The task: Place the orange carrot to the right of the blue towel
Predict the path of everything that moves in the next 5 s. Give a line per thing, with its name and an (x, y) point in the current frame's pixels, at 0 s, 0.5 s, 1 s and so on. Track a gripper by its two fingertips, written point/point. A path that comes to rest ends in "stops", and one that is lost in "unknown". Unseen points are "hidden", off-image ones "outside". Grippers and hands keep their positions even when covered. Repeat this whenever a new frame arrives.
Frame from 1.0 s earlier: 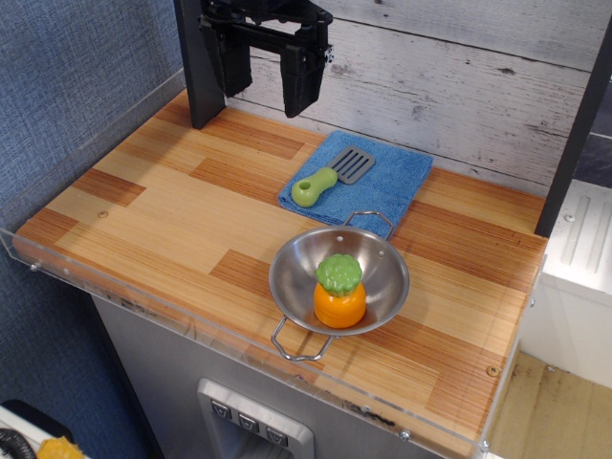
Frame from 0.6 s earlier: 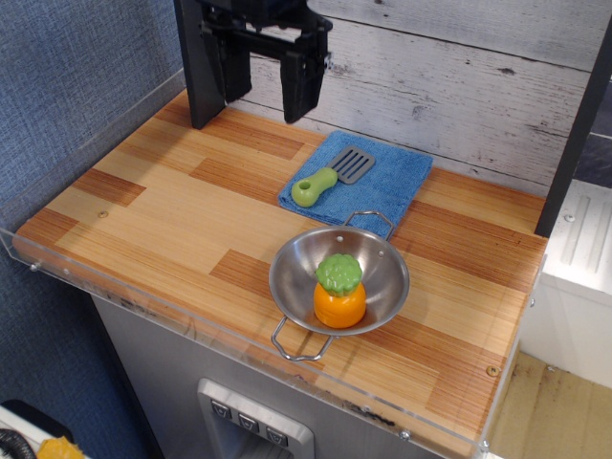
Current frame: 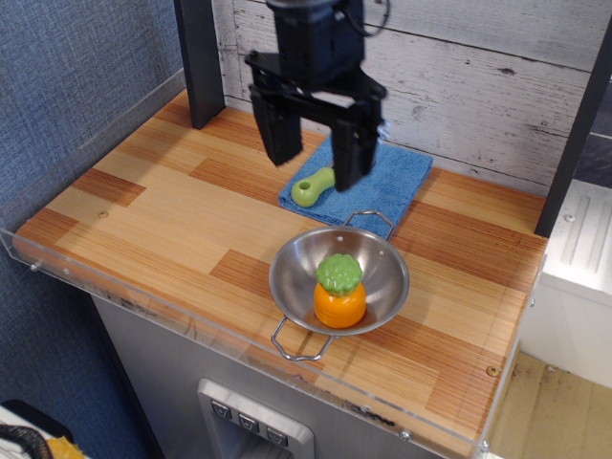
orange toy carrot with green top: (339, 292) (339, 292) (339, 292) (339, 292) (339, 292) (339, 292) (335, 291) (390, 241) (444, 229) (445, 220) (454, 218)
black robot gripper: (283, 161)/(346, 187) (285, 218)/(353, 251) (295, 249)/(362, 284) (301, 269)/(366, 301) (303, 279)/(368, 312) (308, 286)/(358, 309) (305, 285)/(352, 308) (361, 234)/(408, 255) (416, 222)/(459, 243) (417, 213)/(460, 234) (427, 211)/(471, 231)

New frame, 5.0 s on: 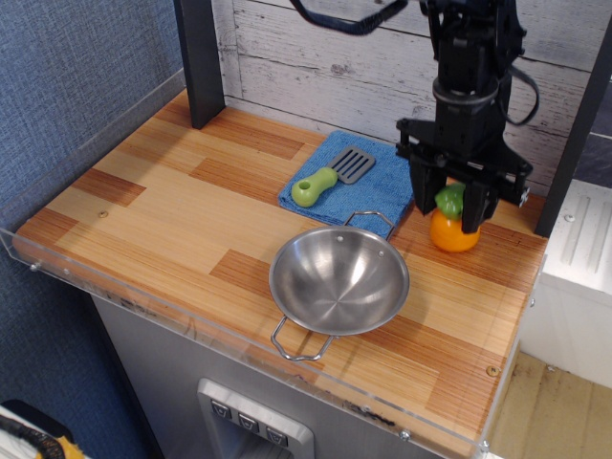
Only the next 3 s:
black robot gripper: (427, 211)/(471, 231) (430, 217)/(476, 238) (427, 200)/(488, 228) (384, 111)/(455, 137) (319, 74)/(393, 102) (307, 108)/(379, 133) (300, 128)/(370, 152)

